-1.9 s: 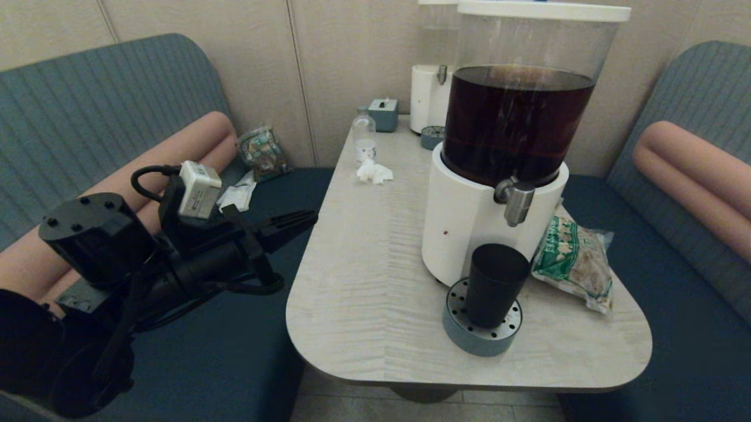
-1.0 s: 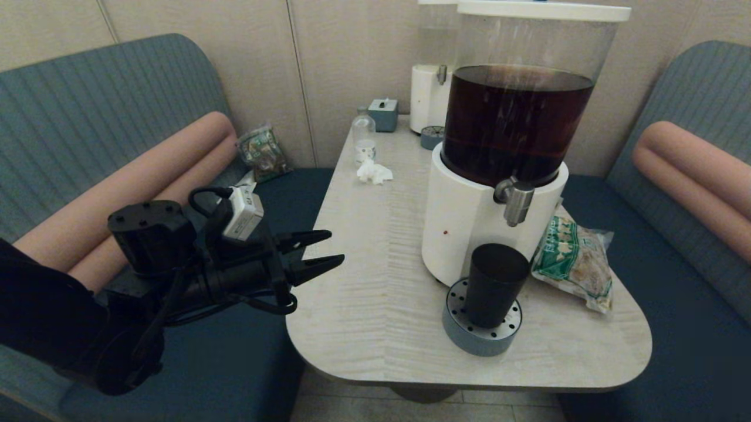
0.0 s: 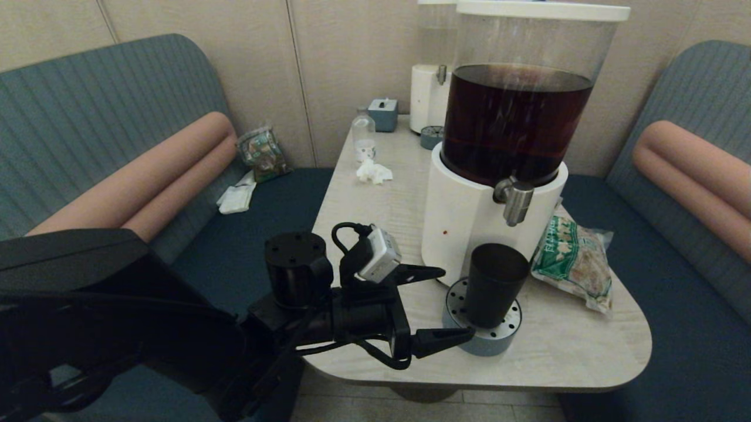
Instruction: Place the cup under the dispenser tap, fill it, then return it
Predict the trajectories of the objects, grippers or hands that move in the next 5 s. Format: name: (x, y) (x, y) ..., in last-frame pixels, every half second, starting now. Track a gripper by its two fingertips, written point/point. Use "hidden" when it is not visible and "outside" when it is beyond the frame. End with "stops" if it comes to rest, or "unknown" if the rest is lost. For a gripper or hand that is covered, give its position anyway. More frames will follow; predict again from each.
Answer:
black plastic cup: (494, 285) (494, 285) (494, 285) (494, 285) (494, 285) (493, 286) (488, 293) (454, 278) (402, 248) (359, 224) (352, 227)
robot's left gripper: (444, 268)/(474, 326) (459, 262)/(493, 316) (460, 256)/(496, 306) (476, 254)/(514, 303) (483, 251)/(522, 298) (493, 246)/(528, 281) (498, 255)/(523, 280) (473, 264)/(497, 290) (395, 225)/(415, 242) (363, 195)/(381, 206) (351, 206)/(367, 216)

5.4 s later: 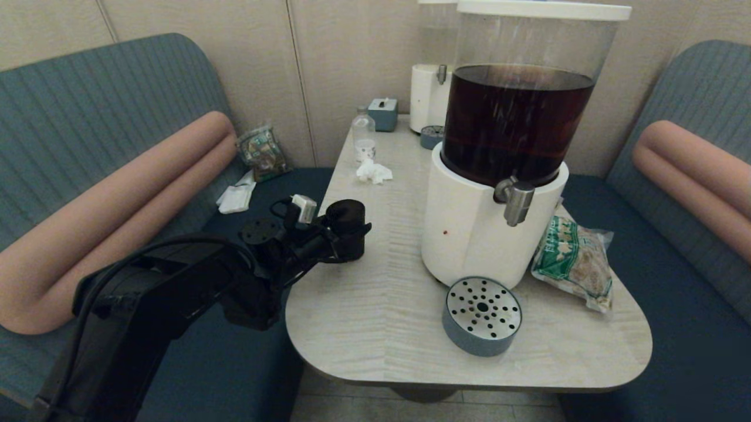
robot's left gripper: (346, 206)/(369, 220) (343, 210)/(370, 226) (339, 211)/(368, 228) (333, 212)/(364, 230) (317, 199)/(351, 217) (286, 183)/(315, 198) (221, 159)/(222, 160) outside outside outside outside

